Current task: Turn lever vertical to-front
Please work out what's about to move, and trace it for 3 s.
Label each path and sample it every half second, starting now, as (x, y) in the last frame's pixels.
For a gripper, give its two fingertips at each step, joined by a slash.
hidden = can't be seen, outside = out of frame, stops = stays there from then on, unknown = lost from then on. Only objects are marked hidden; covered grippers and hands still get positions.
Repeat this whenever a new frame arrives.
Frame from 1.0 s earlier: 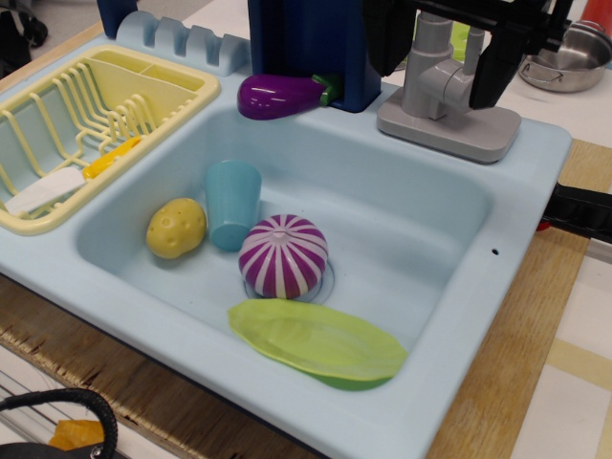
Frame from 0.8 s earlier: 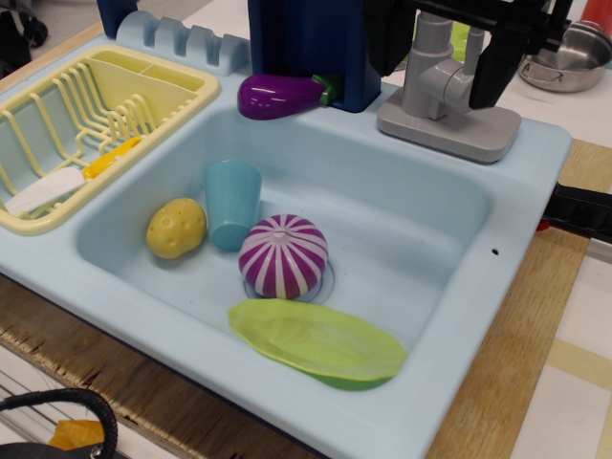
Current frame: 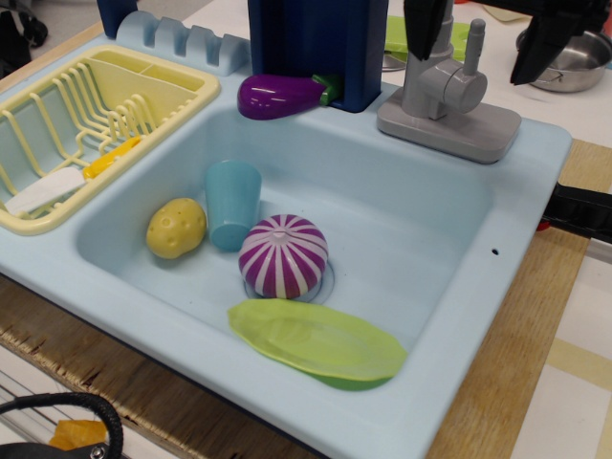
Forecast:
grey faucet lever: (472, 52) (472, 52) (472, 52) (474, 53) (471, 57) (456, 71) (446, 80)
black robot gripper: (421, 58)/(517, 83) (437, 49)/(521, 69) (452, 49)/(518, 63) (458, 58)/(491, 65) (454, 68)/(483, 73) (437, 85)/(468, 90) (426, 99)/(457, 103)

